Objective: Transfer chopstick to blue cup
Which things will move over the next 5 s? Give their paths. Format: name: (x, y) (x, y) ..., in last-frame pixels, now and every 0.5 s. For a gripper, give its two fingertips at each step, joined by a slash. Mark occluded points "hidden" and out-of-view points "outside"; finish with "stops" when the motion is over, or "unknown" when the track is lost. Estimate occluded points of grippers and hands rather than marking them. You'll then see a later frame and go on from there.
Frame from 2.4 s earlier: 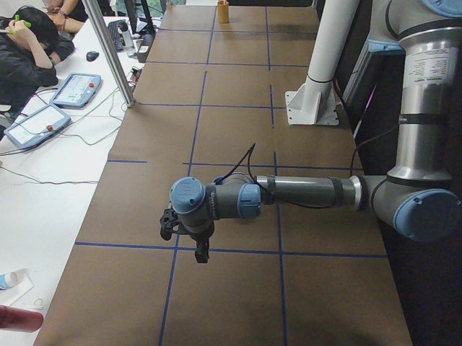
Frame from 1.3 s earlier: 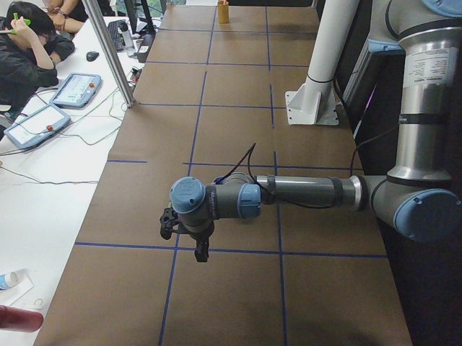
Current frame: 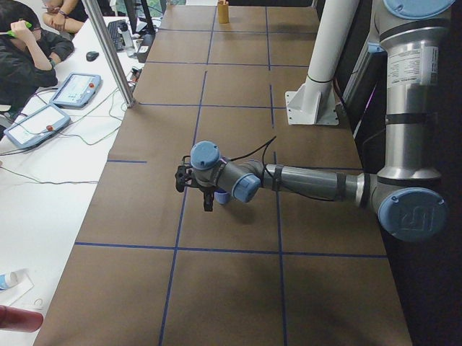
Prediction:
blue cup: (223, 191) (223, 191) (223, 190) (224, 188) (224, 171) (224, 128) (225, 102) stops
robot's left gripper: (210, 207)/(211, 185) (219, 205)/(220, 185) (224, 206)/(225, 187) (225, 201)/(226, 193) (226, 183)/(226, 182) (221, 130)/(221, 129) (228, 99)/(228, 98) (229, 96)/(229, 96) (230, 99)/(230, 98) (230, 100)/(229, 94) (225, 91)/(222, 76)

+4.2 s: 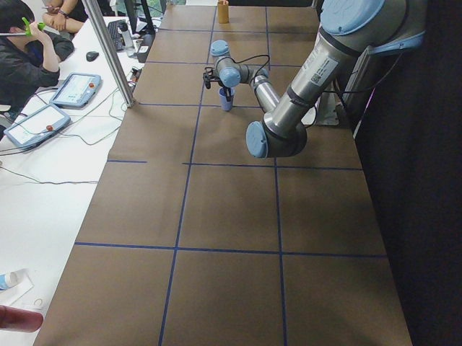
robot's left gripper: (230, 101)/(229, 98) (229, 98)/(227, 88) (224, 91)/(221, 76) (224, 95)/(220, 80) (224, 96)/(221, 80) (225, 95)/(222, 79) (226, 93)/(223, 77) stops

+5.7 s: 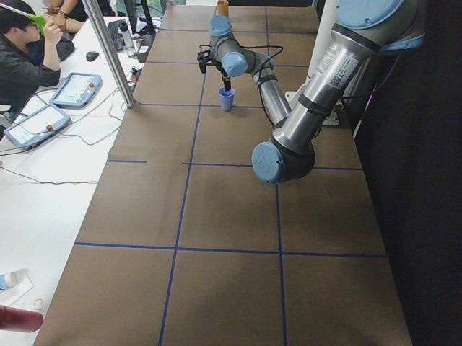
pink chopstick: (224, 6) (224, 6) (224, 6) (224, 4) (222, 3) (220, 2) (216, 4) (212, 6) (208, 9) (216, 28) (230, 58)
robot's left gripper: (228, 90)/(225, 74) (228, 90)/(225, 74) (228, 90)/(225, 74) (228, 90)/(226, 74) (229, 89)/(226, 73) (229, 89)/(226, 72) (229, 89)/(226, 72) (225, 97)/(224, 80) (209, 128)/(212, 110) (202, 169)/(209, 151) (193, 207)/(203, 186)
robot's right gripper: outside outside outside outside outside outside outside outside outside (226, 19)/(226, 18) (242, 49)/(243, 48)

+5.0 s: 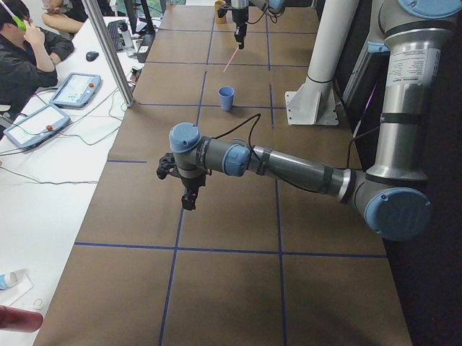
pink chopstick: (231, 59) (232, 69) (233, 80) (230, 87) (226, 94) (224, 94) stops
robot's left gripper: (193, 208)/(203, 187) (193, 217)/(202, 195) (192, 217)/(202, 195) (192, 217)/(202, 195) (192, 217)/(201, 195) (191, 218)/(201, 196) (192, 230)/(200, 207) (193, 245)/(198, 220) (195, 250)/(200, 225) (200, 255)/(204, 229) (201, 256)/(205, 230)
robot's right gripper: (243, 49)/(243, 49) (248, 62)/(248, 61) (245, 69)/(246, 68) (247, 74)/(247, 73) (245, 77)/(247, 72) (236, 66)/(240, 59) (219, 37)/(223, 30) (215, 16)/(217, 7) outside (228, 1)/outside (231, 4)/outside

